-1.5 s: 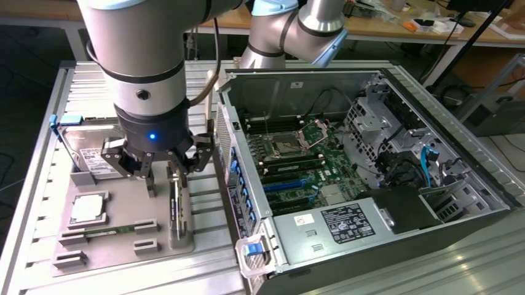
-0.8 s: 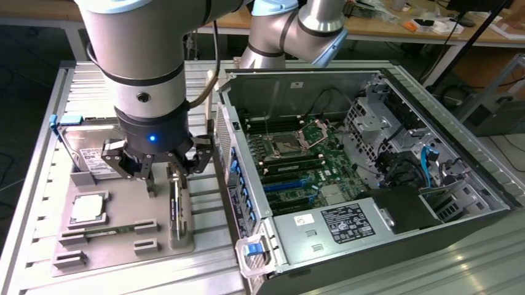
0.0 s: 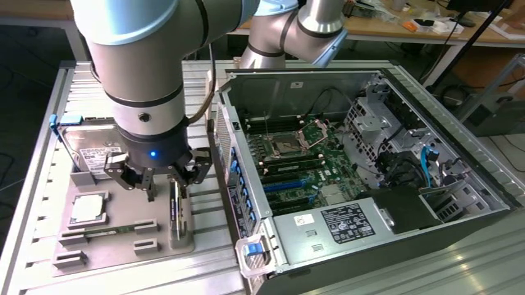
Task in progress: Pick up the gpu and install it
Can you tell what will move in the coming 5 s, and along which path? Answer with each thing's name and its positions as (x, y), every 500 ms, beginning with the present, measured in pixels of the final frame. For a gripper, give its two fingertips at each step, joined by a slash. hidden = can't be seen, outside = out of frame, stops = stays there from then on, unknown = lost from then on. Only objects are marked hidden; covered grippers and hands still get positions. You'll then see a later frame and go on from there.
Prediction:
gripper: (183, 193)/(154, 196) (187, 195)/(159, 198) (187, 195)/(160, 198) (188, 196)/(160, 199) (183, 197)/(165, 199) (183, 197)/(165, 199) stops

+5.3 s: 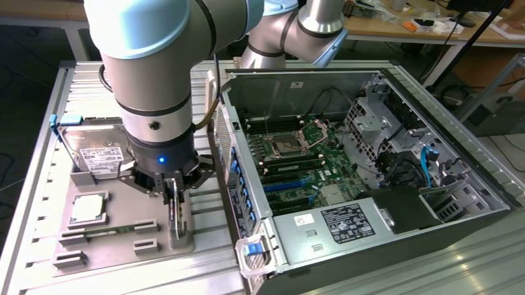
graphics card: (176, 206) (175, 203) (174, 200) (173, 197) (172, 193) (171, 189) (171, 185) (170, 180) (170, 176) (169, 171) (168, 167)
gripper: (180, 197)/(169, 198) (179, 195)/(169, 196) (179, 190)/(168, 191) (178, 185)/(167, 186) (178, 181)/(166, 182) (177, 177)/(165, 178) (177, 172)/(165, 173) (176, 167)/(164, 168) (176, 162)/(163, 163) (175, 158)/(162, 159) (175, 154)/(162, 155)

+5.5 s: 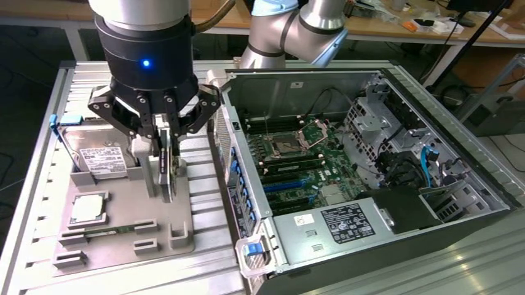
graphics card: (167, 162) (167, 158) (166, 154) (166, 152) (165, 149) (165, 145) (164, 142) (164, 136) (163, 131) (162, 127) (162, 123)
gripper: (174, 150)/(161, 150) (174, 145)/(160, 146) (173, 141)/(159, 142) (173, 139)/(159, 139) (173, 136)/(158, 137) (172, 134)/(158, 134) (172, 130)/(157, 131) (171, 123)/(156, 123) (170, 116)/(155, 117) (170, 111)/(154, 111) (170, 108)/(154, 109)

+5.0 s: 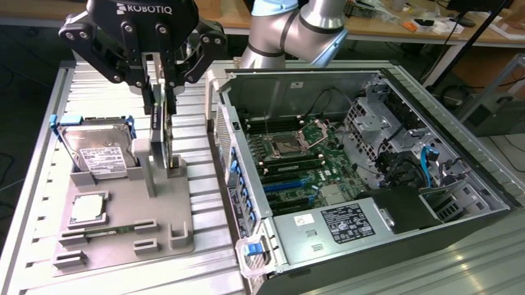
graphics card: (162, 123) (162, 123) (164, 123) (166, 123) (168, 122) (174, 122) (179, 121) (184, 121) (189, 121) (195, 120) (199, 120)
gripper: (170, 108)/(154, 109) (170, 108)/(154, 109) (173, 108)/(157, 108) (174, 108)/(158, 108) (176, 108)/(160, 108) (182, 107)/(167, 108) (187, 107)/(171, 108) (191, 107)/(176, 107) (196, 107)/(181, 107) (202, 106)/(186, 107) (206, 106)/(191, 106)

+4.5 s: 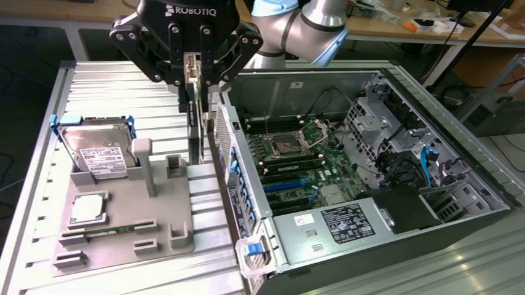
graphics card: (195, 120) (199, 120) (203, 119) (208, 119) (212, 119) (215, 119) (220, 118) (225, 118) (230, 118) (234, 117) (238, 117)
gripper: (202, 106)/(186, 107) (206, 106)/(191, 106) (210, 106)/(195, 106) (213, 106)/(198, 106) (217, 105)/(202, 106) (221, 105)/(206, 105) (225, 105)/(210, 105) (229, 105)/(215, 105) (235, 104)/(220, 105) (239, 104)/(225, 104) (244, 104)/(230, 104)

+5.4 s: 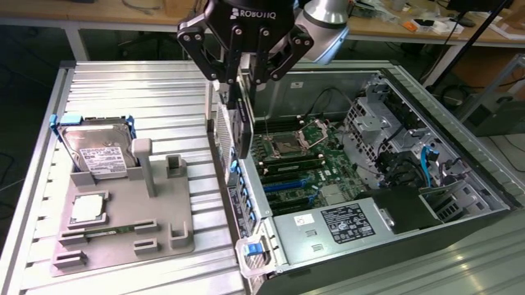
graphics card: (241, 117) (245, 117) (250, 116) (254, 116) (258, 116) (260, 116) (264, 116) (269, 116) (274, 116) (280, 115) (284, 115)
gripper: (246, 103)/(232, 104) (250, 103)/(236, 104) (254, 103)/(241, 103) (258, 103)/(244, 103) (261, 103)/(248, 103) (264, 102)/(251, 103) (268, 102)/(255, 102) (272, 102)/(259, 102) (277, 102)/(265, 102) (284, 101)/(271, 101) (289, 101)/(277, 101)

